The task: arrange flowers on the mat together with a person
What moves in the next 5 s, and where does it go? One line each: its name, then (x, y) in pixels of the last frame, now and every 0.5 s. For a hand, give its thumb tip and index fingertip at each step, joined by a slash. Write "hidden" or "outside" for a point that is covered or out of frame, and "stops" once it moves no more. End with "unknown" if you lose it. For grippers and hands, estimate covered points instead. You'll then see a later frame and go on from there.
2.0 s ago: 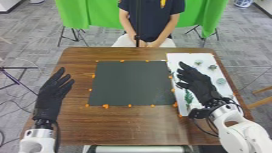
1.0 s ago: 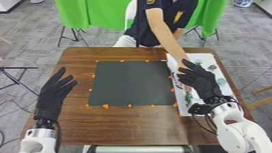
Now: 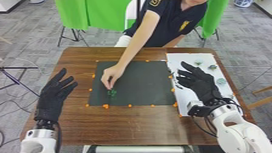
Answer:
thin branching stem with buds: hidden hidden hidden hidden (221, 101) (221, 101) (221, 101) (221, 100) (221, 99) (180, 78) (143, 75)
right robot hand: (182, 62)/(178, 71) (182, 63)/(178, 71) (185, 61)/(181, 70) (192, 57)/(187, 68) (217, 66)/(215, 75) (224, 86)/(226, 87) (223, 100)/(232, 93) (224, 100)/(232, 94) (226, 100)/(232, 94) (186, 78)/(191, 73) (148, 74)/(151, 67)
human hand (person's right) on the left: (112, 87)/(109, 88) (111, 83)/(106, 84) (110, 81)/(105, 82) outside outside outside outside outside outside outside outside

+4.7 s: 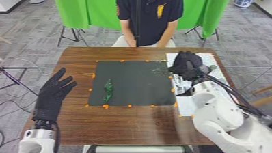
thin branching stem with buds: (164, 70) (129, 78) (124, 90) (122, 94) (120, 95) stops
left robot hand: (64, 68)/(71, 77) (64, 67)/(72, 76) (66, 66)/(74, 75) (69, 66)/(76, 75) (71, 65)/(78, 74) (70, 66)/(76, 74) (66, 67)/(73, 75) stops
right robot hand: (170, 69)/(175, 64) (134, 78)/(135, 69) (129, 89)/(129, 80) (128, 93)/(128, 84) (124, 92)/(127, 83) (119, 87)/(128, 77) (128, 89)/(139, 80) (127, 94)/(137, 85) (121, 98)/(131, 89) (122, 95)/(133, 87) (145, 79)/(154, 77)

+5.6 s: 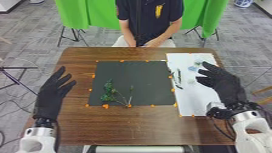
dark forked sprig: (176, 78) (176, 78) (176, 78) (154, 93) (151, 93) stops
left robot hand: (63, 67)/(71, 75) (65, 68)/(73, 77) (67, 70)/(75, 79) (67, 70)/(76, 79) (67, 69)/(76, 79) (66, 69)/(75, 78) (66, 67)/(74, 77) (66, 65)/(74, 75) (64, 64)/(72, 73) (62, 62)/(71, 72) (62, 58)/(71, 68)
right robot hand: (203, 63)/(198, 71) (197, 69)/(192, 76) (190, 74)/(186, 82) (182, 74)/(178, 82) (181, 73)/(178, 81) (193, 66)/(193, 73) (195, 71)/(196, 72) (191, 83)/(191, 74) (177, 81)/(176, 72) (162, 79)/(161, 70) (140, 79)/(139, 71)
human hand (person's right) on the left: outside outside (174, 70)/(170, 74) (151, 91)/(148, 91) (169, 63)/(164, 66) outside outside outside outside outside outside

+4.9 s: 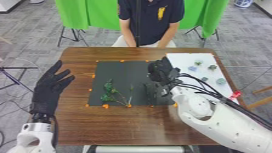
grey-purple flower: (204, 79) (204, 79) (204, 79) (204, 79) (204, 79) (204, 79) hidden hidden (159, 64) (147, 67) (127, 73)
left robot hand: (60, 61)/(69, 71) (67, 48)/(76, 58) (75, 40)/(83, 51) (75, 40)/(83, 52) (68, 46)/(77, 57) (59, 56)/(69, 66) (58, 61)/(67, 71) (59, 63)/(68, 72) (59, 65)/(68, 74) stops
right robot hand: (150, 77)/(149, 69) (100, 89)/(98, 81) (95, 89)/(93, 81) (96, 92)/(92, 82) (102, 83)/(98, 74) (129, 61)/(128, 58) (171, 44)/(173, 51) (176, 54)/(175, 61) (180, 64)/(178, 72) (182, 69)/(178, 77) (181, 70)/(178, 78)
human hand (person's right) on the left: outside outside outside outside outside outside outside outside (160, 61)/(155, 65) (165, 54)/(162, 56) (173, 43)/(173, 42)

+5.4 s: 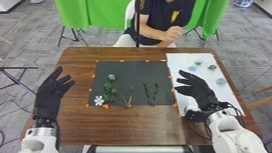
pale teal flower: (221, 81) hidden (221, 81) (221, 81) hidden hidden hidden hidden hidden hidden (112, 95)
left robot hand: (60, 67)/(70, 76) (60, 67)/(69, 76) (60, 65)/(69, 75) (60, 64)/(69, 74) (60, 63)/(70, 73) (59, 66)/(68, 76) (54, 72)/(63, 82) (54, 71)/(64, 81) (58, 67)/(67, 76) (60, 65)/(69, 74) (61, 65)/(70, 75)
right robot hand: (180, 71)/(177, 80) (202, 66)/(202, 74) (223, 63)/(219, 72) (214, 85)/(217, 76) (215, 85)/(217, 79) (209, 84)/(210, 78) (157, 74)/(158, 67) (112, 83)/(111, 76) (101, 91)/(98, 85) (105, 93)/(102, 86) (106, 96)/(100, 88)

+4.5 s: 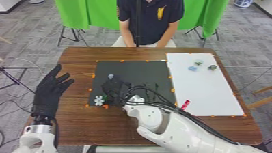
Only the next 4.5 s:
light blue flower: (193, 68) (193, 68) (193, 68) (193, 68) hidden hidden (193, 68) (184, 70) (145, 79) (130, 85)
left robot hand: (60, 65)/(69, 74) (61, 65)/(70, 75) (61, 67)/(70, 76) (61, 69)/(69, 78) (58, 71)/(68, 80) (55, 70)/(64, 79) (54, 71)/(64, 80) (54, 73)/(64, 82) stops
right robot hand: (105, 93)/(102, 86) (106, 96)/(100, 88) (106, 93)/(101, 84) (105, 86)/(102, 77) (117, 46)/(113, 35) (182, 36)/(176, 26) (204, 50)/(198, 59) (202, 65)/(194, 75) (197, 68)/(189, 79) (194, 66)/(187, 77)
human hand (person's right) on the left: outside outside outside outside outside (155, 46)/(154, 49) (162, 48)/(162, 50) (179, 58)/(180, 60) (147, 75)/(143, 78) (146, 71)/(140, 71)

